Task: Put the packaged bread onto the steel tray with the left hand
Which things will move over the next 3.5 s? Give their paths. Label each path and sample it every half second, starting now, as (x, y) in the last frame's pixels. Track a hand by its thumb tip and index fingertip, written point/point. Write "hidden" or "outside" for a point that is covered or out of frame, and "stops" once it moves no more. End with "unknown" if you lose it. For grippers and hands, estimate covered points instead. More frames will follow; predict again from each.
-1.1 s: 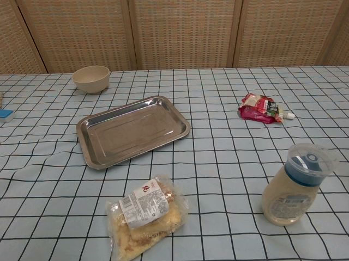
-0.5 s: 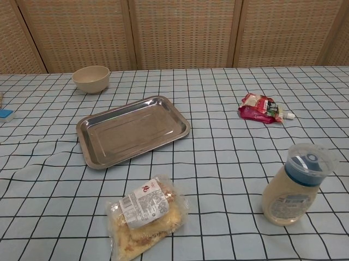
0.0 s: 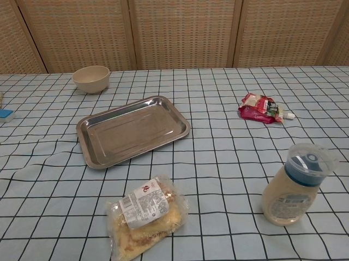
packaged bread in clear plastic: (147, 217) (147, 217) (147, 217) (148, 218) (141, 208) (119, 154) (110, 120) (115, 130)
left robot hand: outside (26, 190)/(74, 120) (77, 212)/(142, 151) (112, 229)/(175, 176) (117, 222)/(168, 179) (100, 166)/(139, 129) (98, 129)/(130, 92) (94, 120)/(123, 74)

